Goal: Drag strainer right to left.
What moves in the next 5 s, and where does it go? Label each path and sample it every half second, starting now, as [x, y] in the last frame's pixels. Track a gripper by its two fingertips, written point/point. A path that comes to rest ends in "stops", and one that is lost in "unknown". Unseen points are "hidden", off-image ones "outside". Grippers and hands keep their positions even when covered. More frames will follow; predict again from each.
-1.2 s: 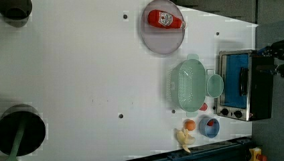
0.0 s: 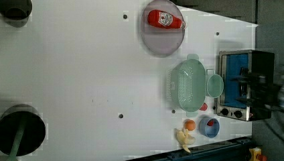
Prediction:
green oval strainer: [189, 85] [189, 85] [189, 85] [188, 85] [182, 85] [172, 86] [160, 87] [150, 87] [142, 84] [130, 83] [118, 84]
black robot gripper: [231, 80]/[234, 99] [191, 78]/[197, 96] [185, 77]/[188, 96] [179, 77]/[179, 95] [173, 78]/[173, 97] [162, 78]/[163, 97] [148, 78]/[149, 99] [136, 77]/[137, 99] [127, 72]/[127, 95] [114, 71]/[113, 94] [104, 74]/[106, 97]

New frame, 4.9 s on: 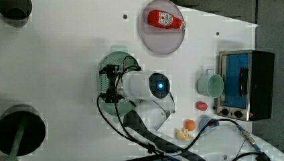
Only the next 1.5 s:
black robot gripper: [100, 72]/[101, 95] [115, 80]/[122, 103] [153, 75]/[164, 100] [236, 60]/[241, 87]

